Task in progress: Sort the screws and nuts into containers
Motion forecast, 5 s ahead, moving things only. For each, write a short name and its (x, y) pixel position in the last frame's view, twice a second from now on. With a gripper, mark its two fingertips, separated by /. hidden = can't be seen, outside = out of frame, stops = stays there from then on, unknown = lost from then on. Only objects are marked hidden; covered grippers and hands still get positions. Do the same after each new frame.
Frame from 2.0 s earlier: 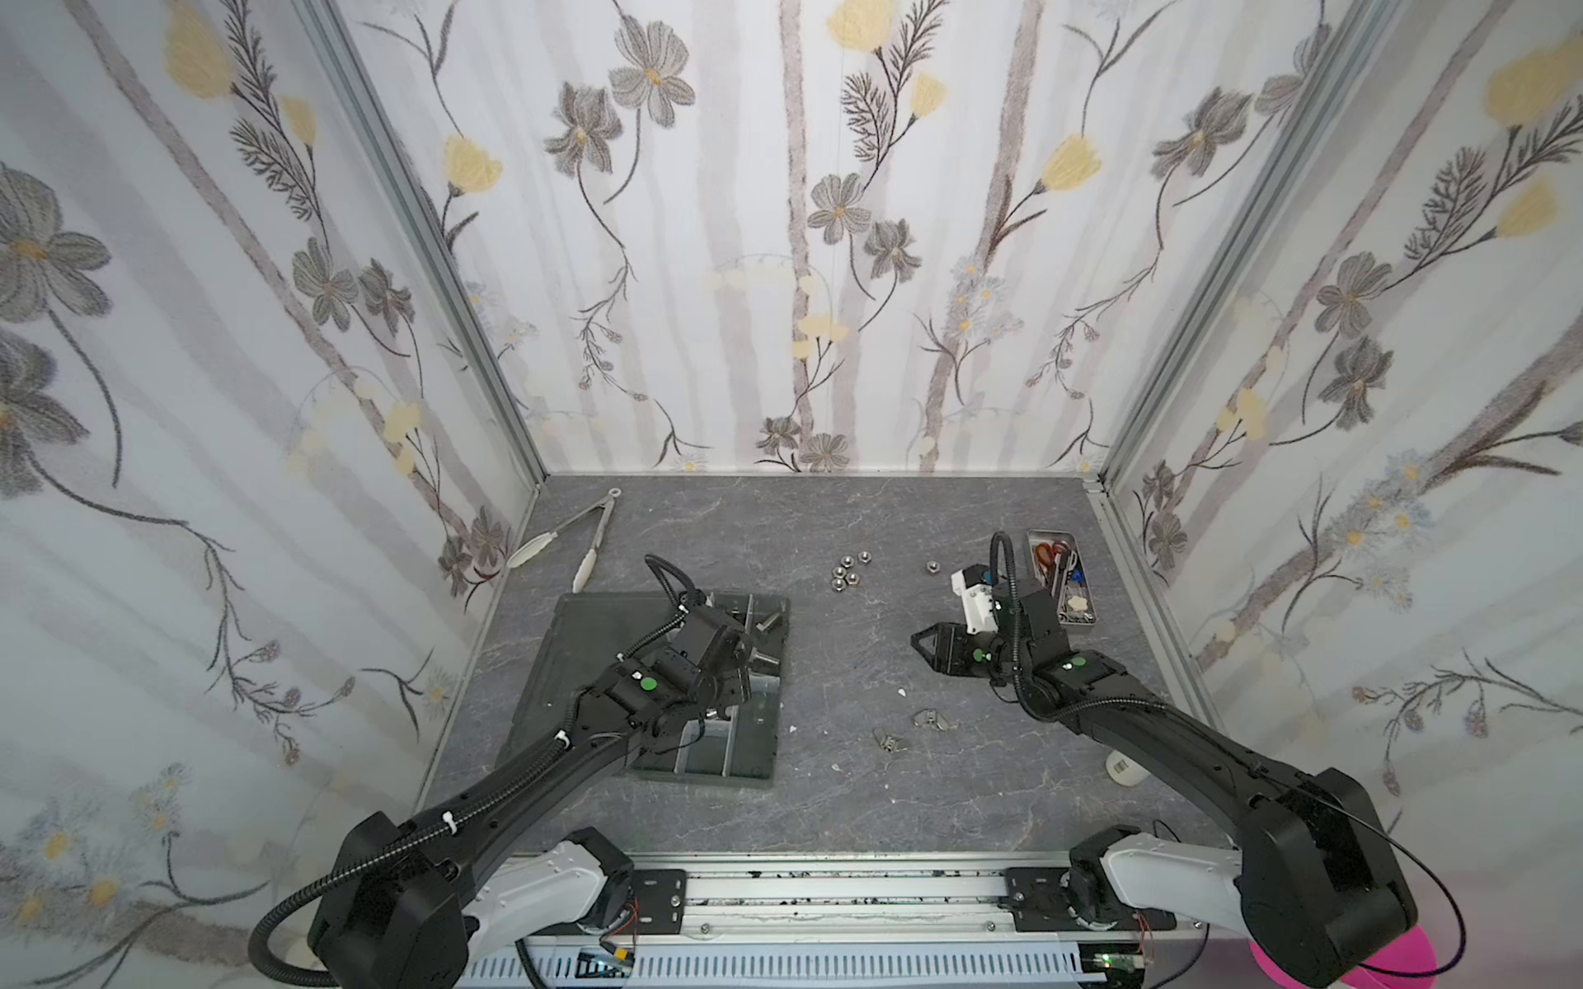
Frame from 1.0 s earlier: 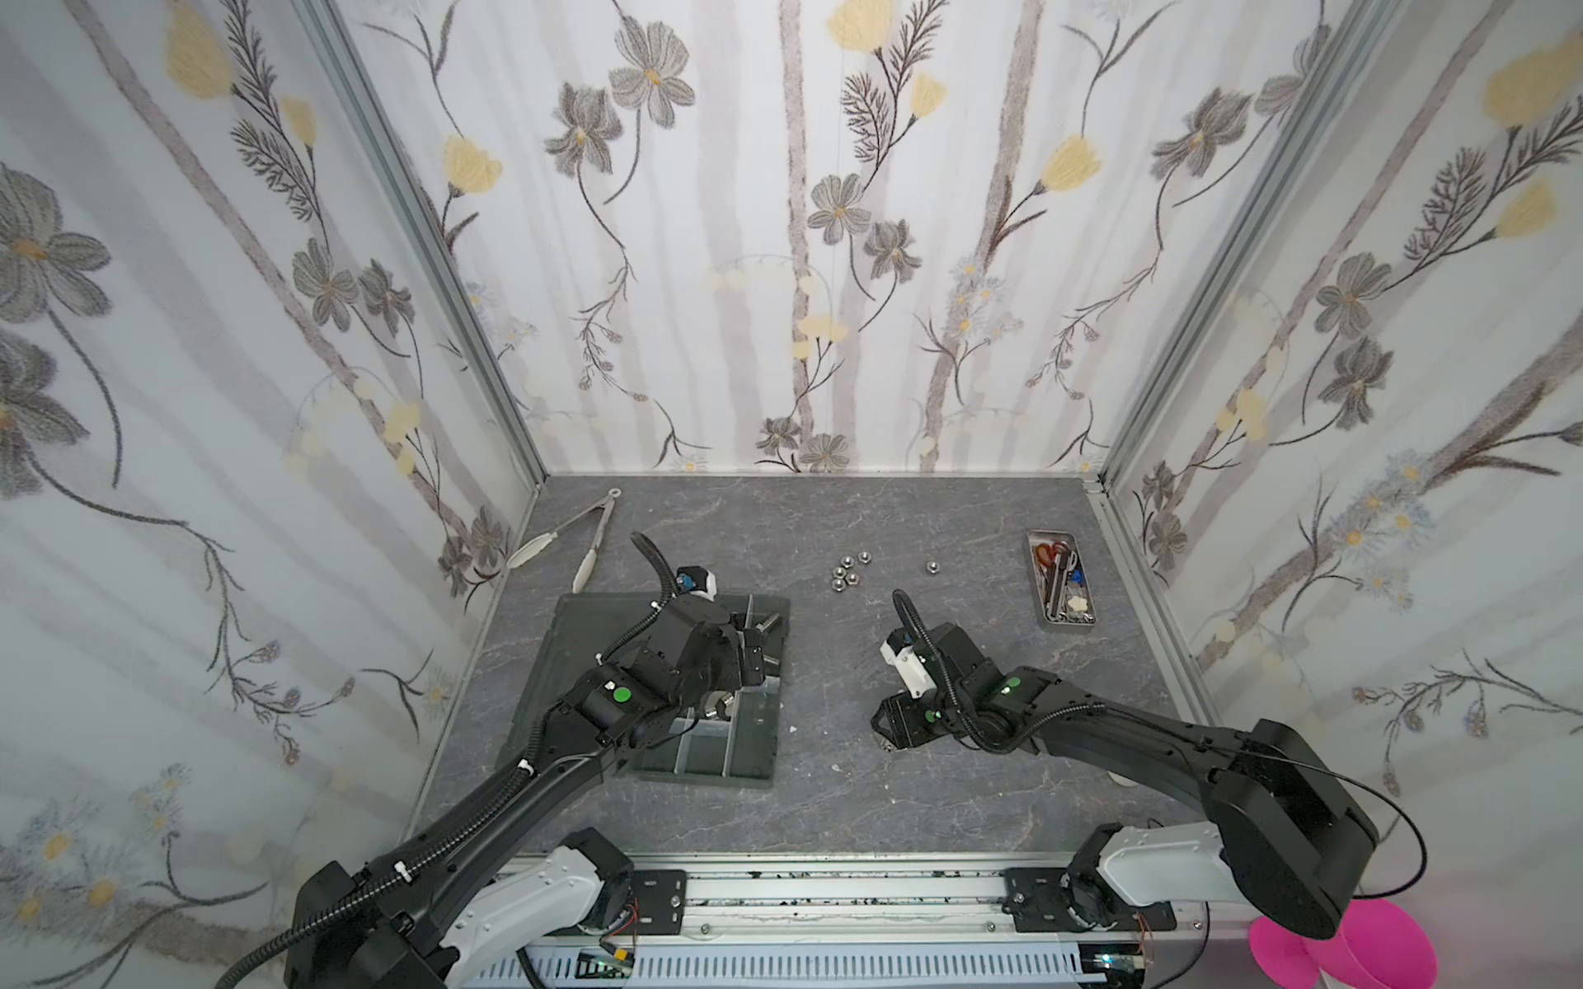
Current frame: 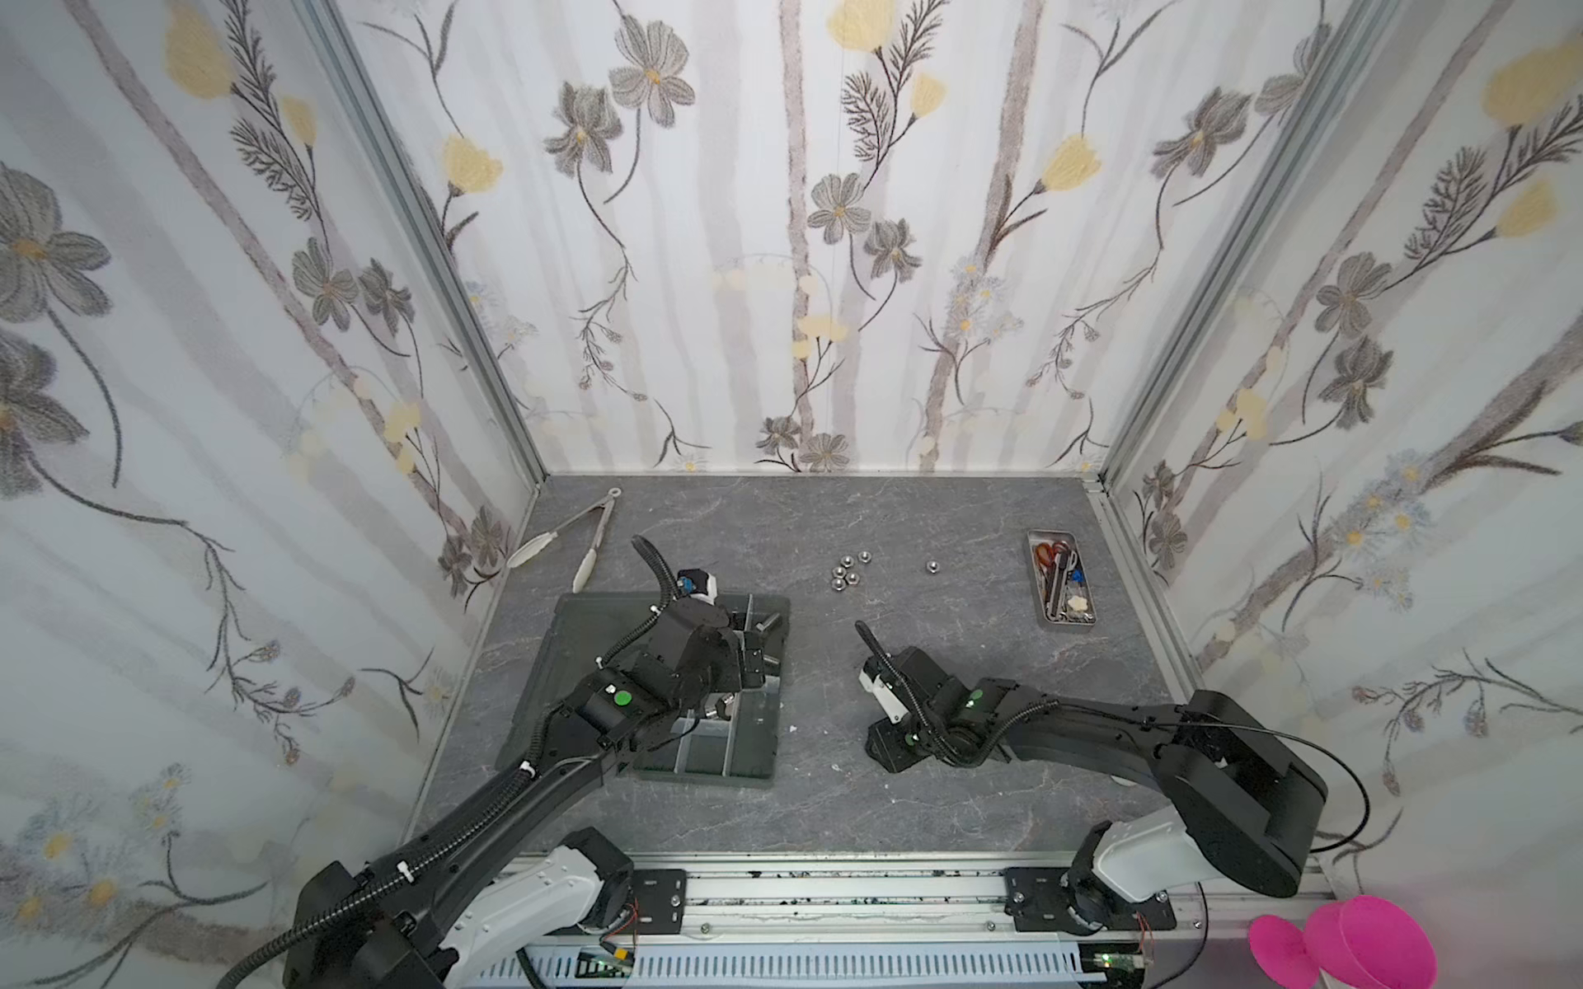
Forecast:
left gripper: (759, 653)/(757, 685) (758, 651)/(756, 684) (753, 650)/(751, 682) (734, 650)/(731, 682) (718, 658)/(716, 693) (711, 662)/(710, 697) (712, 665)/(712, 697) (751, 664)/(749, 699) (799, 663)/(794, 701) (844, 671)/(835, 709) (882, 692)/(869, 725)
right gripper: (886, 766)/(868, 747) (886, 764)/(874, 748) (878, 754)/(870, 742) (836, 721)/(829, 709) (787, 703)/(779, 691) (741, 698)/(734, 685) (730, 699)/(719, 683) (775, 689)/(763, 672) (832, 676)/(821, 658) (885, 668)/(875, 651) (932, 669)/(922, 652)

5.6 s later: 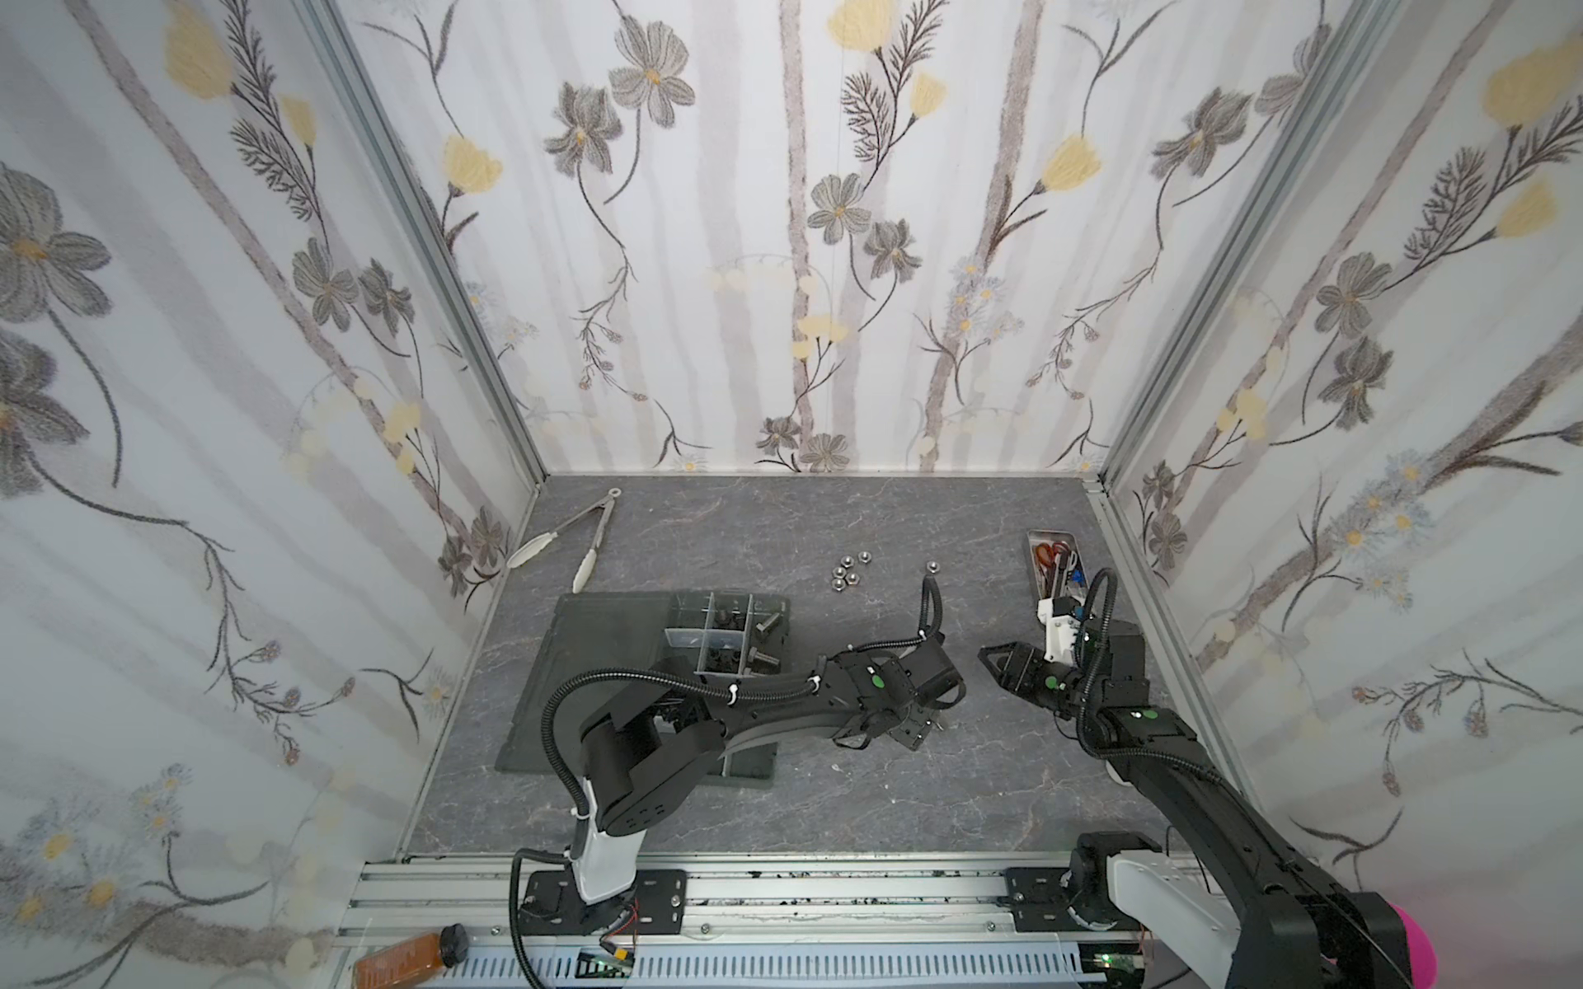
left gripper: (927, 717)/(910, 744) (932, 722)/(915, 747) (935, 724)/(918, 747) (940, 725)/(927, 746) (941, 728)/(932, 743) (942, 729)/(935, 742) (939, 725)/(931, 737) (927, 712)/(920, 724) (858, 707)/(851, 720) (789, 703)/(781, 715) (737, 707)/(730, 719)
right gripper: (989, 670)/(980, 653) (989, 669)/(980, 652) (989, 668)/(980, 650) (988, 665)/(978, 648) (991, 664)/(982, 647) (994, 663)/(984, 645) (994, 663)/(984, 645) (994, 663)/(984, 645) (971, 660)/(961, 643) (947, 657)/(937, 642) (930, 655)/(920, 640)

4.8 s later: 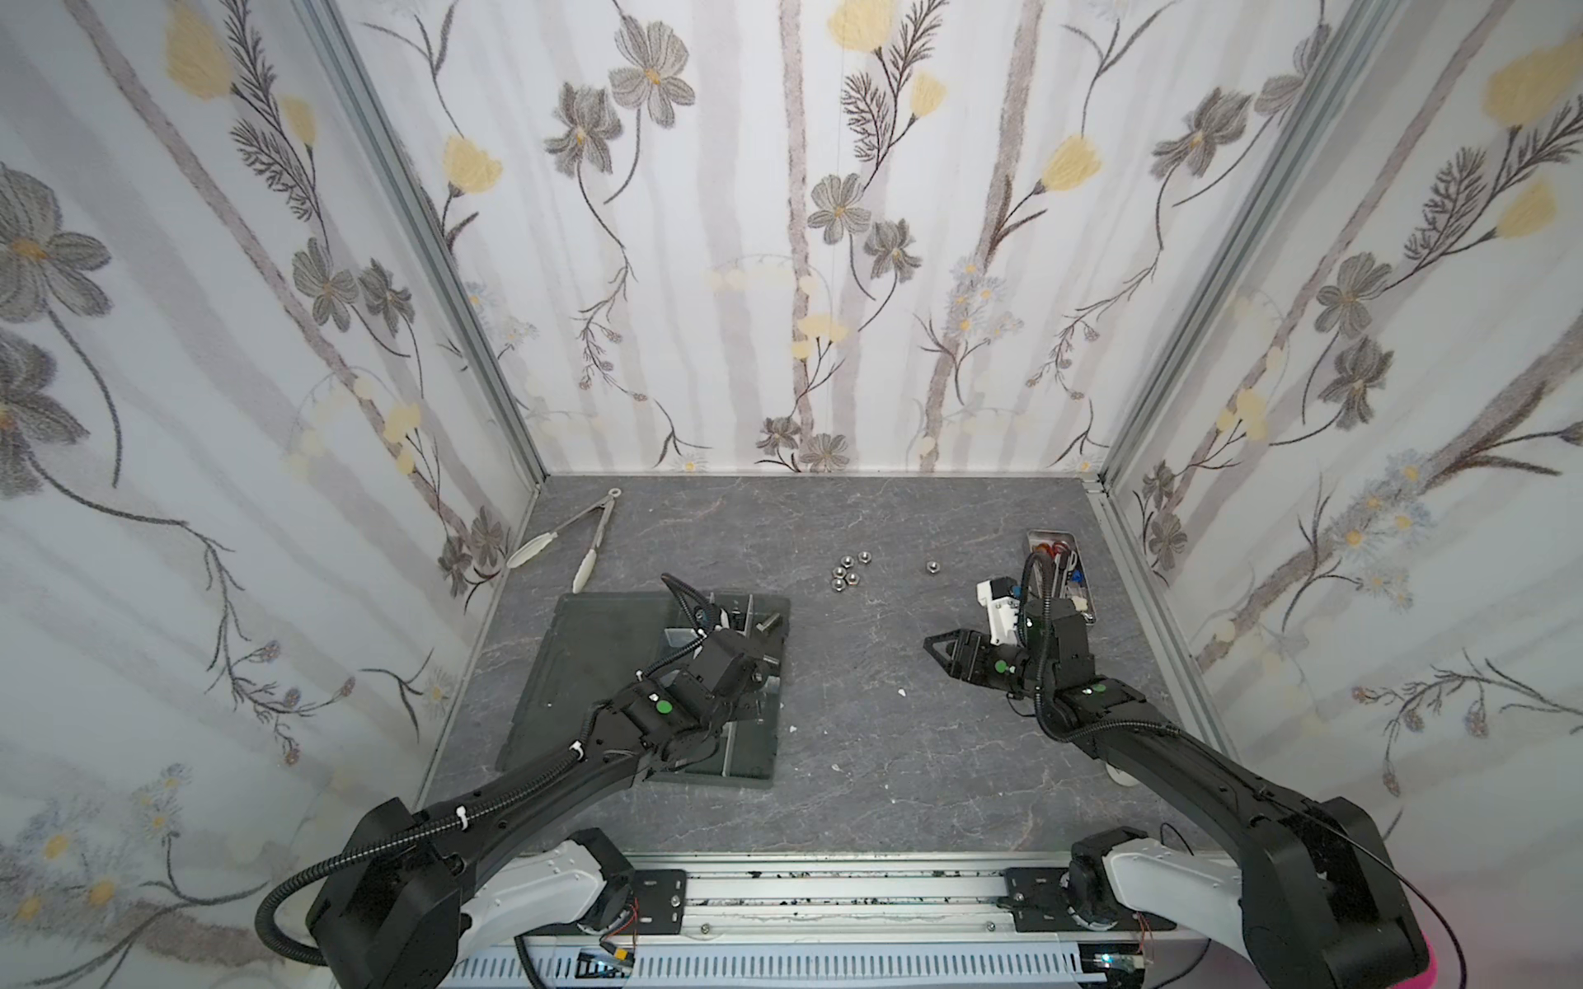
left gripper: (747, 700)/(740, 712) (732, 712)/(725, 727) (732, 697)/(725, 719) (744, 643)/(742, 677) (743, 656)/(740, 689) (744, 660)/(741, 692) (743, 658)/(740, 690) (740, 656)/(738, 688) stops
right gripper: (933, 655)/(923, 640) (927, 655)/(918, 640) (930, 653)/(920, 638) (920, 638)/(910, 621) (920, 601)/(914, 582) (918, 578)/(915, 558) (920, 574)/(919, 554) (920, 572)/(918, 557) (920, 571)/(918, 559) (875, 608)/(870, 596) (826, 647)/(818, 634)

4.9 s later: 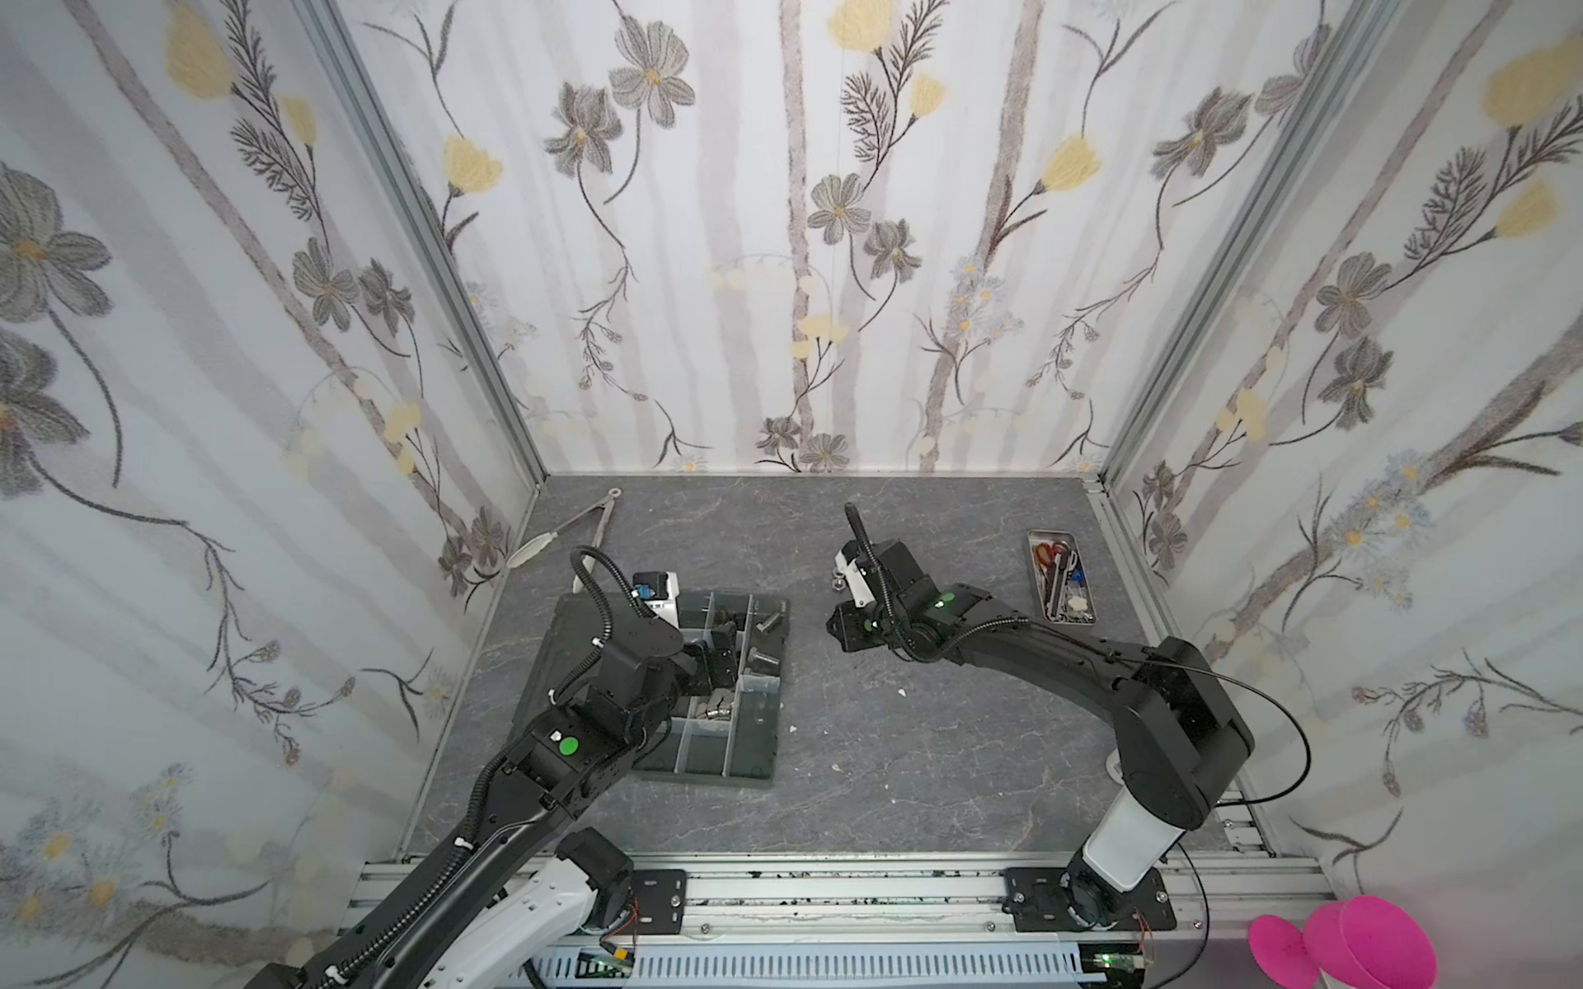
left gripper: (732, 650)/(730, 685) (728, 649)/(726, 683) (725, 650)/(725, 685) (746, 625)/(744, 661) (792, 599)/(788, 636) (838, 579)/(829, 611) (864, 576)/(849, 601) stops
right gripper: (836, 640)/(829, 628) (781, 687)/(774, 675) (757, 722)/(748, 706) (787, 690)/(775, 672) (862, 666)/(851, 649) (925, 659)/(915, 641) (948, 663)/(939, 645) stops

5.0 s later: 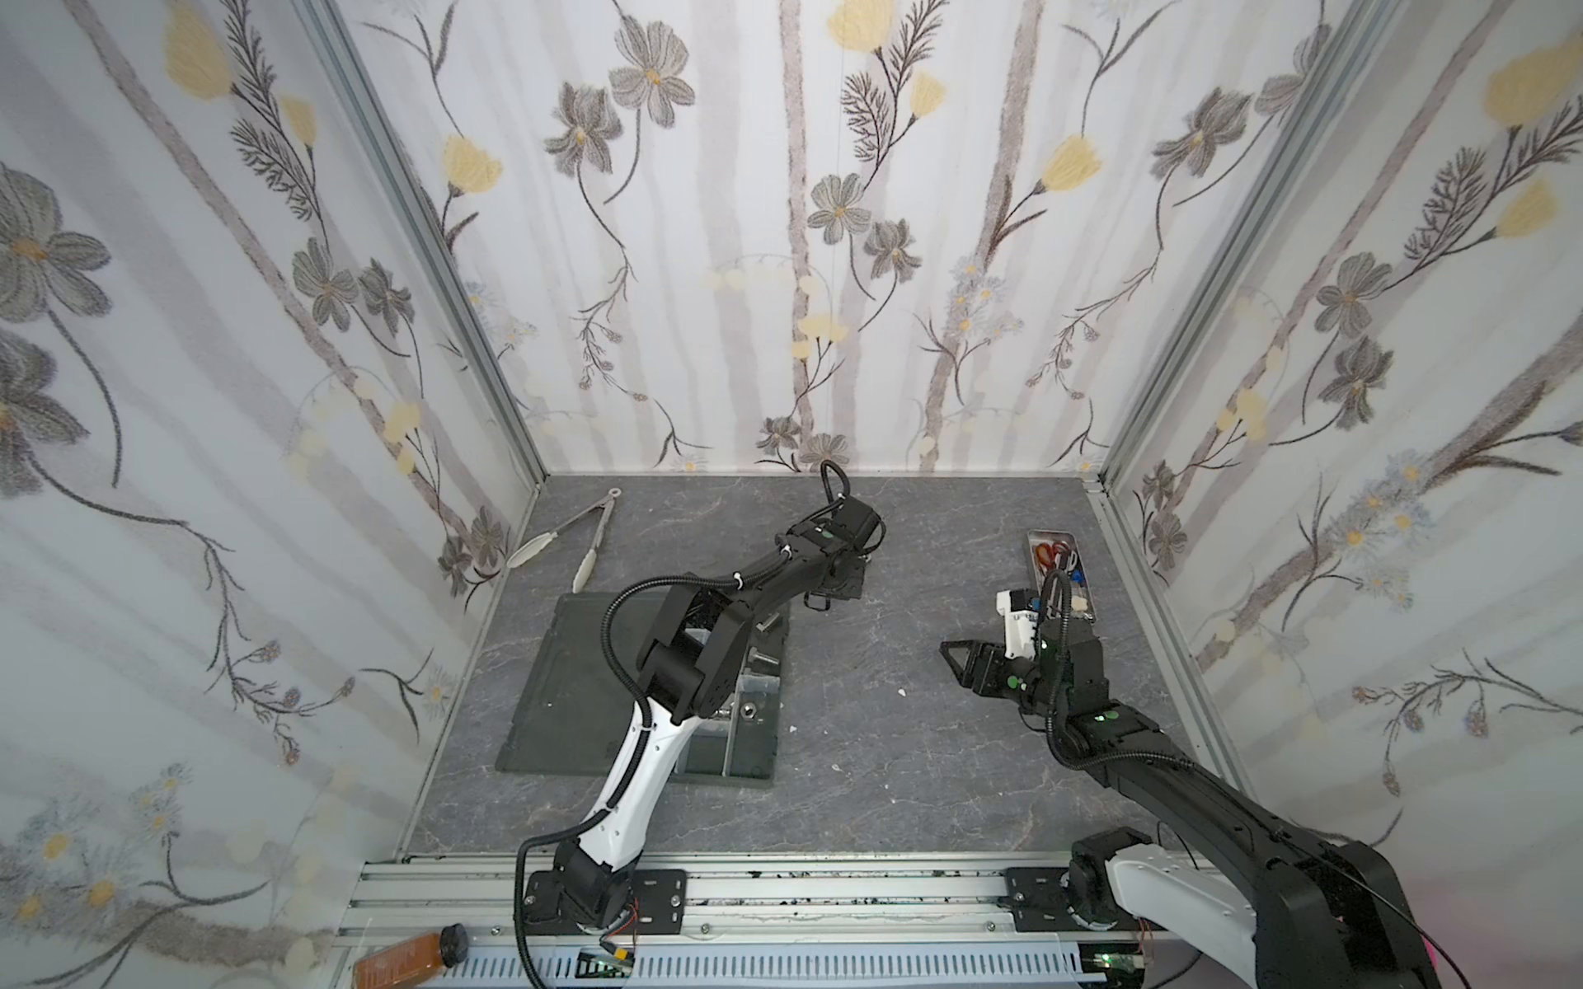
left gripper: (858, 584)/(848, 596) (846, 586)/(836, 598) (819, 633)/(809, 646) (788, 674)/(778, 686) (762, 702)/(752, 717) (764, 686)/(753, 711) (760, 663)/(756, 695) (751, 657)/(748, 690) (745, 649)/(742, 684) stops
right gripper: (950, 663)/(940, 645) (945, 658)/(935, 640) (930, 656)/(921, 638) (910, 650)/(900, 634) (893, 644)/(884, 629) (892, 634)/(883, 616) (879, 606)/(869, 586) (867, 596)/(861, 576) (856, 592)/(851, 572) stops

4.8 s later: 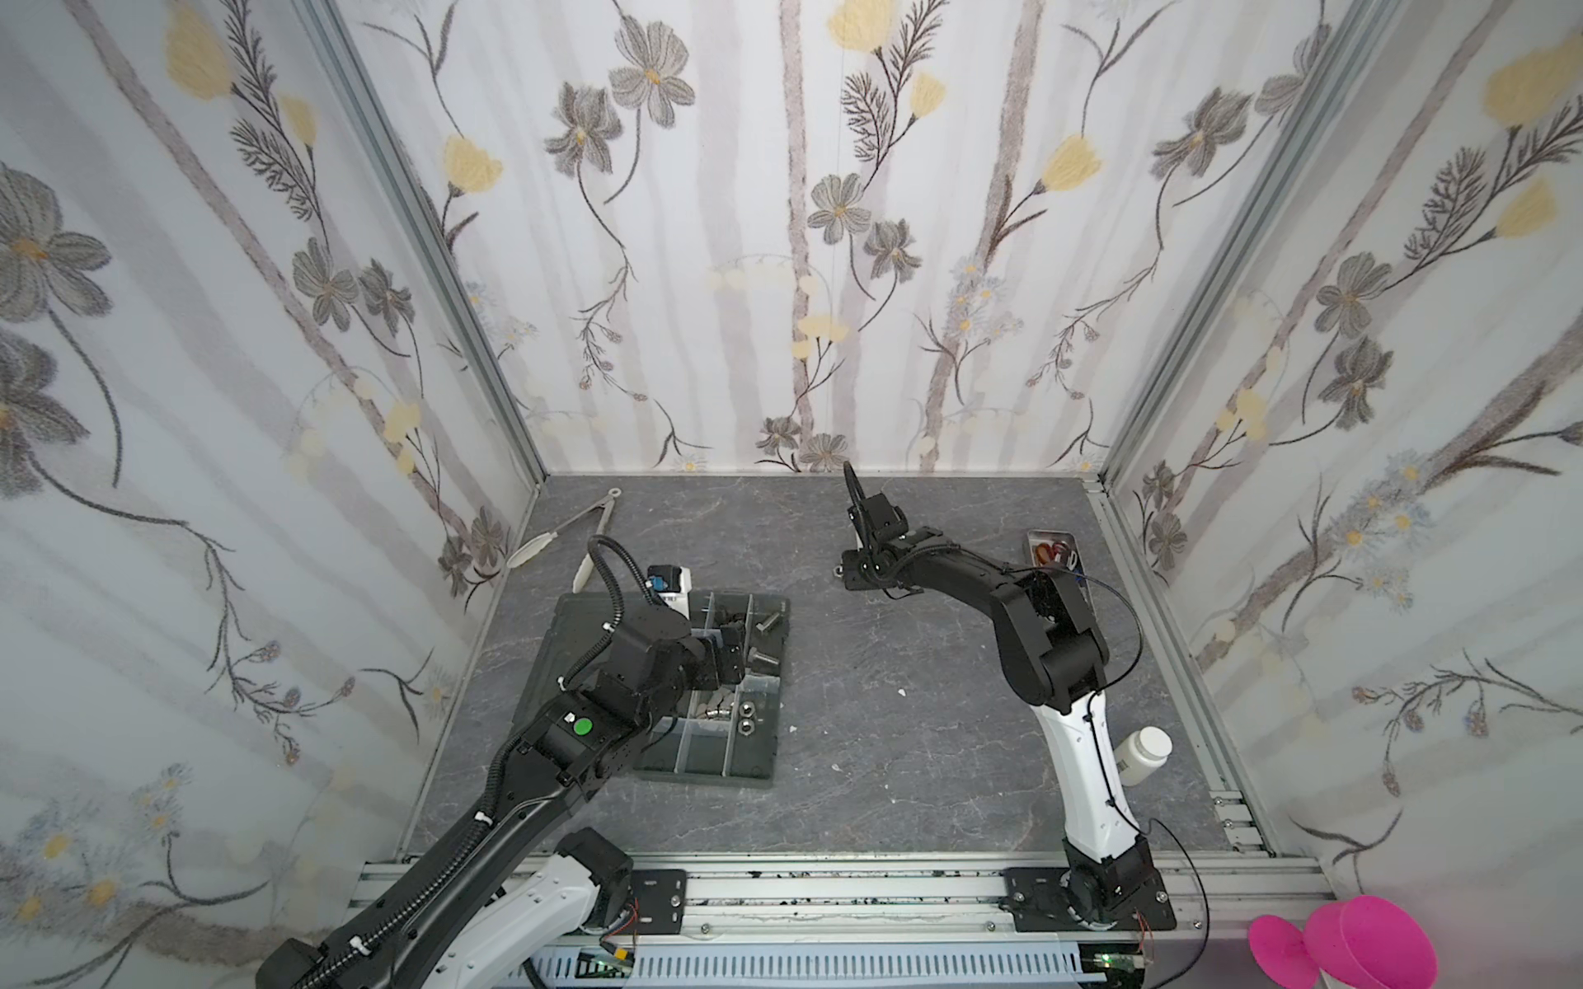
left gripper: (740, 648)/(737, 682) (740, 648)/(737, 682) (737, 645)/(735, 680) (733, 643)/(731, 678) (730, 642)/(727, 677) (727, 641)/(725, 676) (727, 637)/(725, 671) (748, 610)/(746, 645) (798, 576)/(795, 610) (844, 556)/(837, 587) (863, 551)/(853, 579)
right gripper: (848, 586)/(843, 571) (846, 584)/(843, 571) (843, 584)/(839, 571) (824, 615)/(819, 602) (803, 650)/(796, 635) (782, 686)/(773, 668) (769, 713)/(757, 693) (804, 680)/(792, 660) (866, 656)/(856, 638) (912, 652)/(902, 635) (925, 650)/(915, 633)

